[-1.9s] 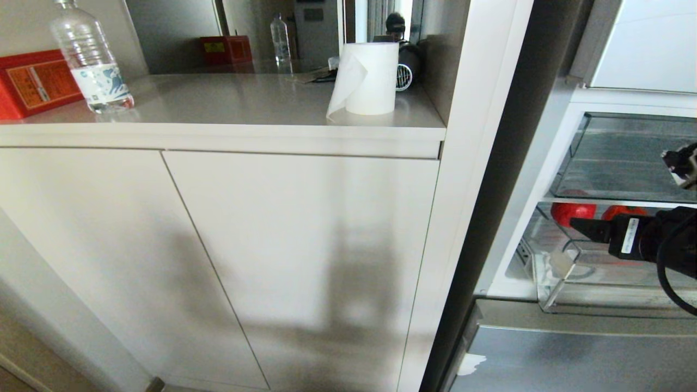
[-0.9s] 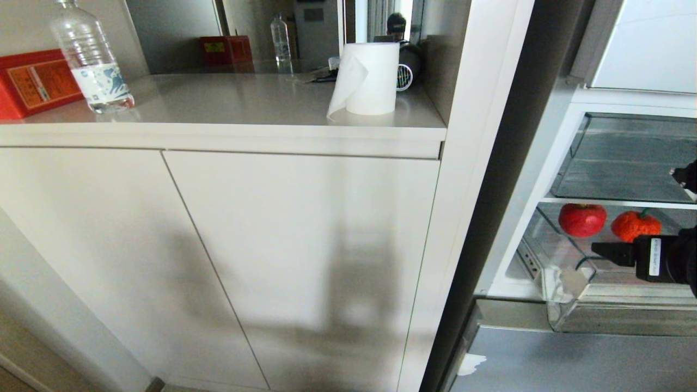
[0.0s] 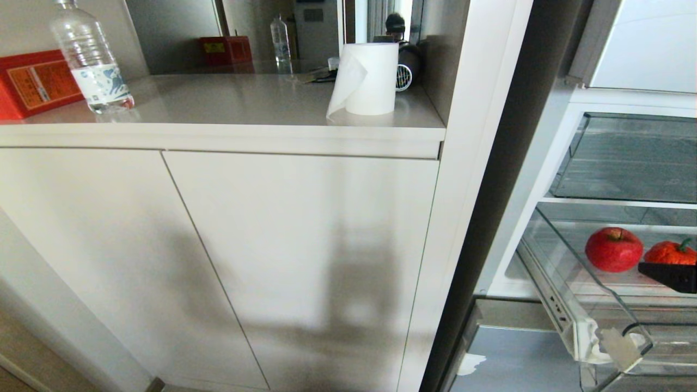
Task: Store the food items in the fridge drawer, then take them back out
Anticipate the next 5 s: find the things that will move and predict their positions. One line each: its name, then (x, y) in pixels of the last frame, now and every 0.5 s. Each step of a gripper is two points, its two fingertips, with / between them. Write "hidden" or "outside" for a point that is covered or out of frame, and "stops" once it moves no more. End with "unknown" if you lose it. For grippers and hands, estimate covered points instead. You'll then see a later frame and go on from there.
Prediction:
robot's right gripper: (636, 262)/outside (610, 240)/(692, 249) (595, 244)/(670, 253) (594, 246)/(667, 256) (583, 250)/(653, 260) (594, 256)/(638, 263) (628, 251)/(630, 251) (638, 248)/(644, 249) (614, 244)/(662, 250) (588, 235)/(647, 244) (578, 237)/(640, 247)

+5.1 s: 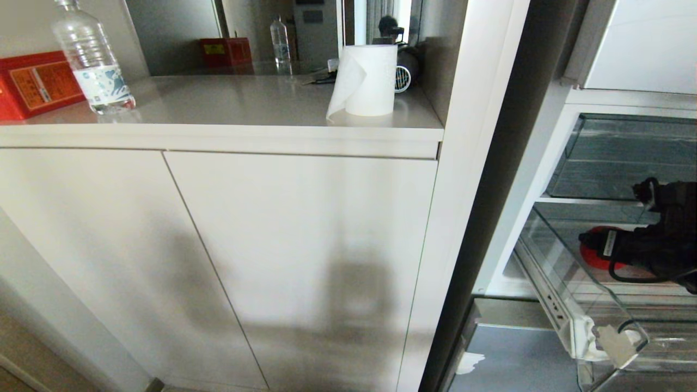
red apple: (607, 248) (607, 248) (609, 248) (612, 245) hidden hidden hidden hidden (686, 390) hidden hidden
small orange pumpkin: hidden hidden hidden hidden hidden (672, 261) (672, 261) (672, 261) (672, 261) (672, 261) (657, 255)
clear plastic fridge drawer: (687, 290) (687, 290) (687, 290) (687, 290) (687, 290) (687, 290) (687, 290) (687, 290) (687, 290) (687, 290) (673, 284)
robot's right gripper: (577, 235)/(638, 245) (574, 241)/(635, 252) (579, 245)/(625, 253) (589, 241)/(632, 248) (629, 243)/(680, 251) outside outside outside outside outside outside

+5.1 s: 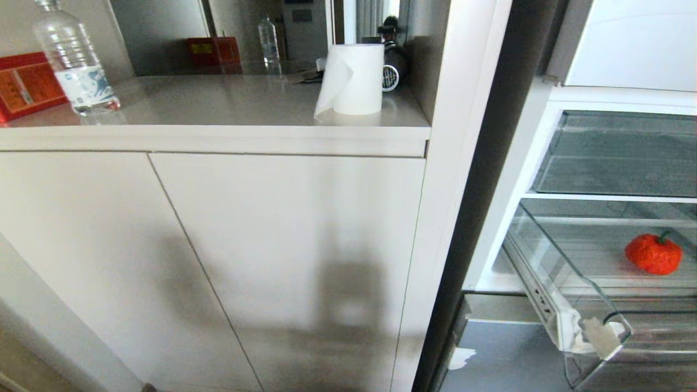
small orange pumpkin: (655, 254) (525, 216) (423, 199) (346, 197) stops
clear plastic fridge drawer: (671, 283) (542, 245) (429, 227) (347, 226) stops

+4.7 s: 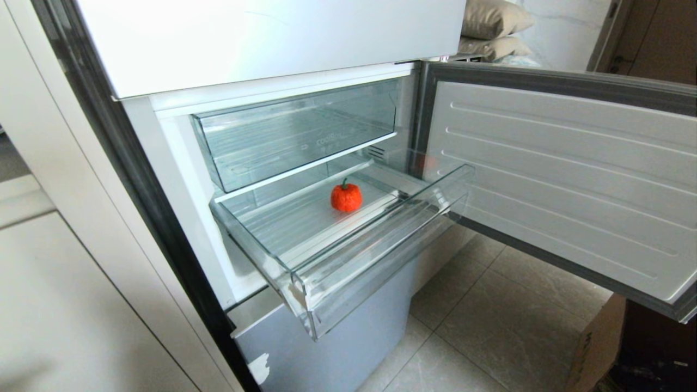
small orange pumpkin: (346, 197) (346, 197) (346, 197) (346, 197) (346, 197) (346, 197) (346, 197) (346, 197) (354, 197) (413, 200) (474, 207)
clear plastic fridge drawer: (347, 226) (347, 226) (347, 226) (347, 226) (347, 226) (347, 226) (347, 226) (347, 226) (356, 227) (420, 228) (488, 236)

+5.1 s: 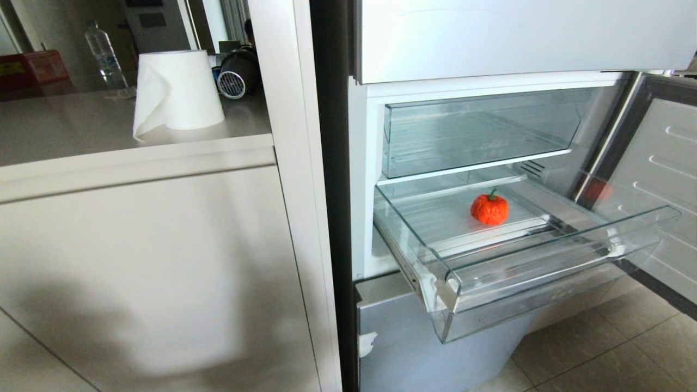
robot's right gripper: outside outside (643, 207)/(693, 211) (552, 183)/(600, 184) (519, 186)/(565, 185) (497, 200)/(540, 196) (487, 202)/(528, 199) (481, 205)/(520, 203) (476, 206)/(515, 204) (472, 205)/(511, 204) (478, 206)/(504, 206)

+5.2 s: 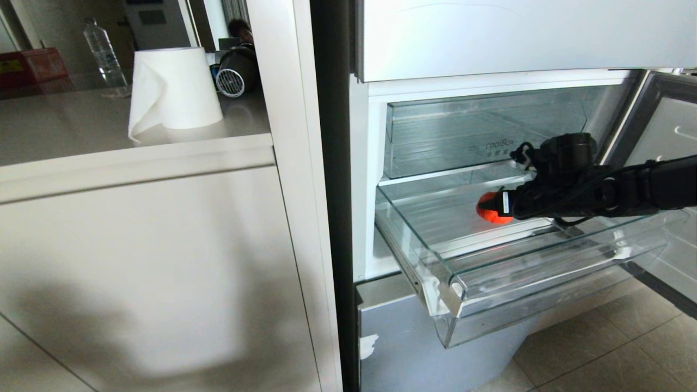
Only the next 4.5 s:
small orange pumpkin: (497, 208) (569, 205) (642, 201) (693, 276) hidden hidden hidden hidden hidden hidden
clear plastic fridge drawer: (509, 241) (509, 241) (509, 241) (509, 241) (509, 241) (509, 241) (476, 236) (427, 230) (345, 229) (282, 236)
robot's right gripper: (480, 204)/(506, 203) (503, 192)/(533, 191) (569, 171)/(606, 171) outside outside outside outside stops

